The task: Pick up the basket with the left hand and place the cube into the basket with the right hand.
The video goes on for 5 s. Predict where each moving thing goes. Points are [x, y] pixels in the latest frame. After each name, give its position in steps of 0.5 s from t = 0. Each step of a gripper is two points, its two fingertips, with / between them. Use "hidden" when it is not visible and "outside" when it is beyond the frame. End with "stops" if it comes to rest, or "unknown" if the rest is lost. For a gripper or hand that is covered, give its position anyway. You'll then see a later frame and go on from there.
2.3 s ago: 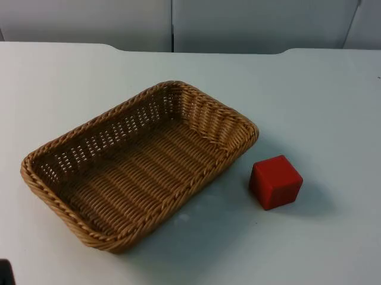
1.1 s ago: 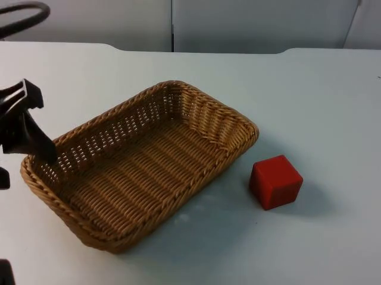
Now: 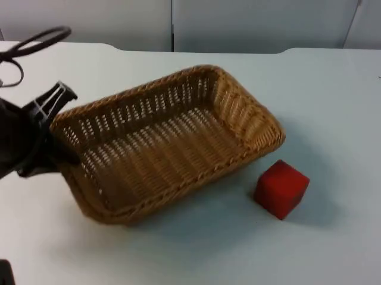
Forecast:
brown wicker basket: [164, 145] [174, 65] [180, 80] [184, 85] [188, 90] stops
red cube: [282, 189] [282, 193] [282, 193] [282, 193] [282, 193] [282, 193] [282, 193] [282, 193] [282, 187] [281, 173] [280, 159]
left gripper: [79, 160]/[65, 169] [94, 97]/[82, 106] [88, 99]/[74, 107] [88, 102]/[74, 109] stops
right gripper: outside outside outside outside outside outside outside outside [278, 185]/[304, 160] [272, 178]/[298, 153] [267, 171]/[292, 146]

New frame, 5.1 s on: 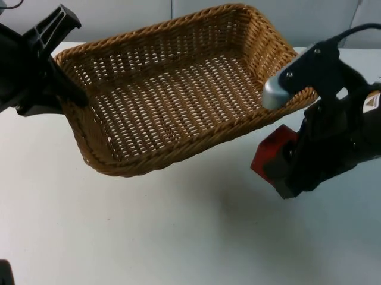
brown wicker basket: [185, 91] [185, 91] [185, 91] [185, 94] [183, 93] [183, 94] [190, 111] [199, 156] stops
red cube: [280, 156] [278, 126] [210, 9] [200, 103] [202, 105] [202, 106] [207, 126] [209, 177] [208, 170] stops
left gripper: [85, 103]/[71, 110] [85, 103]/[71, 110] [85, 103]/[71, 110] [85, 103]/[71, 110] [85, 103]/[70, 110] [85, 103]/[70, 110] [90, 117]/[76, 123] [105, 147]/[90, 151] [129, 91]/[83, 111] outside outside
right gripper: [266, 170]/[291, 144] [263, 145]/[294, 105] [196, 18]/[223, 0] [183, 93]/[218, 89] outside outside outside outside outside outside outside

